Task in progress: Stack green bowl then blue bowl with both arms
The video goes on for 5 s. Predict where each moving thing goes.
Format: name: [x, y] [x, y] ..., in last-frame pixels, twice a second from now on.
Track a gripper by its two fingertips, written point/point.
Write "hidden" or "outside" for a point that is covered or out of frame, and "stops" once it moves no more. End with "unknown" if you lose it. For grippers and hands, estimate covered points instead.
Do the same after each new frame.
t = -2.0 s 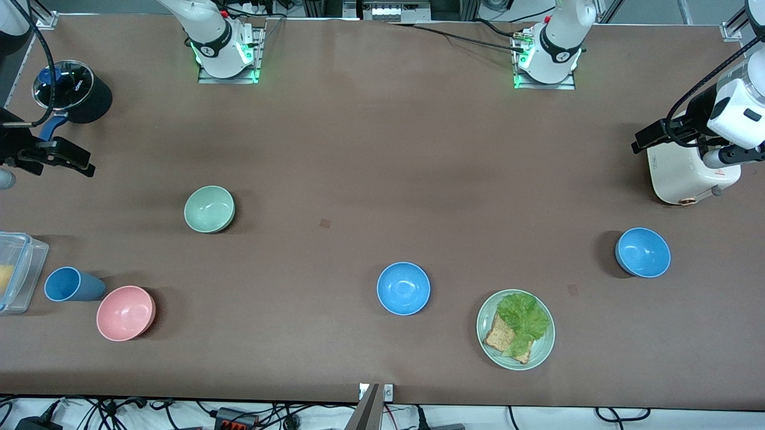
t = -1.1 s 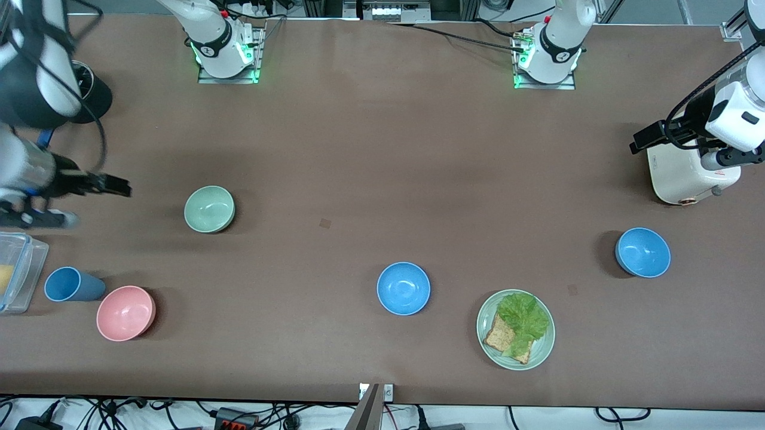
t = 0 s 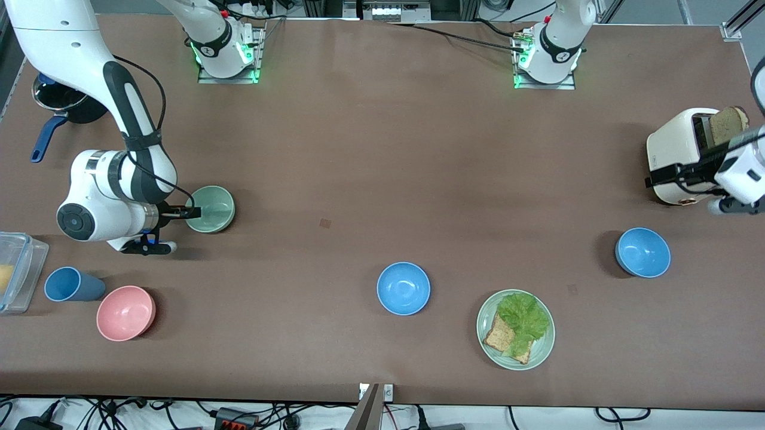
green bowl: [209, 209] [253, 205] [296, 201] [337, 197] [364, 193] [375, 192] stops
blue bowl: [643, 252] [643, 252] [643, 252] [643, 252] [643, 252] [643, 248] [635, 238] [598, 225] [543, 212] [459, 204] [400, 200]
robot's left gripper: [647, 183]/[685, 182] [646, 213]/[680, 218] [657, 238]/[690, 248] [656, 248]/[687, 261] [656, 251]/[677, 260] [665, 253]/[670, 255] [656, 250]/[657, 250] [643, 229]/[644, 230] [580, 217]/[582, 217] [470, 201]/[471, 201] [420, 197]/[421, 196]
robot's right gripper: [168, 210]/[197, 210] [189, 209]/[197, 209] [236, 215]/[238, 215] [317, 198]/[318, 198] [347, 190]/[349, 190] [350, 193]/[356, 192] [293, 203]/[326, 203] [197, 212]/[237, 218] [109, 213]/[149, 223] [37, 204]/[81, 208] [25, 187]/[71, 190]

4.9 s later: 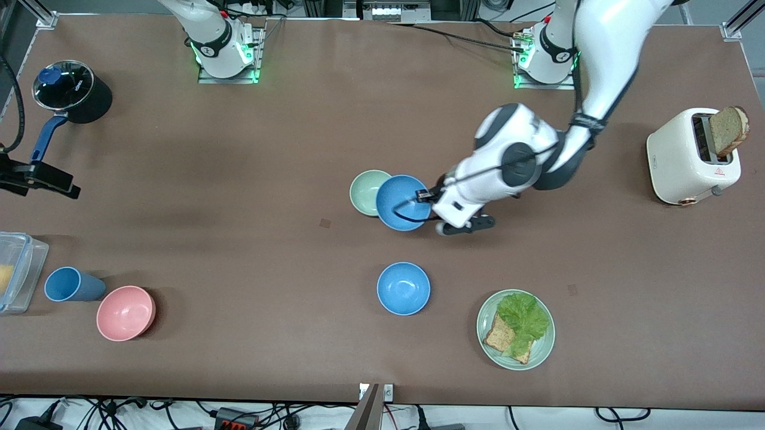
blue bowl: [404, 202] [388, 196] [379, 190] stops
robot's left gripper: [425, 199]/[427, 199] [410, 191]/[412, 190] [400, 185]/[402, 184] [398, 183]/[400, 183] [396, 182]/[399, 182] [400, 196]/[414, 191] [419, 202]/[438, 197] [471, 222]/[503, 226] [517, 214]/[552, 228] [573, 209]/[612, 223] [602, 146]/[651, 152]
robot's right gripper: [28, 190]/[76, 193] [27, 187]/[74, 190] [38, 173]/[83, 175] [46, 164]/[90, 166] stops

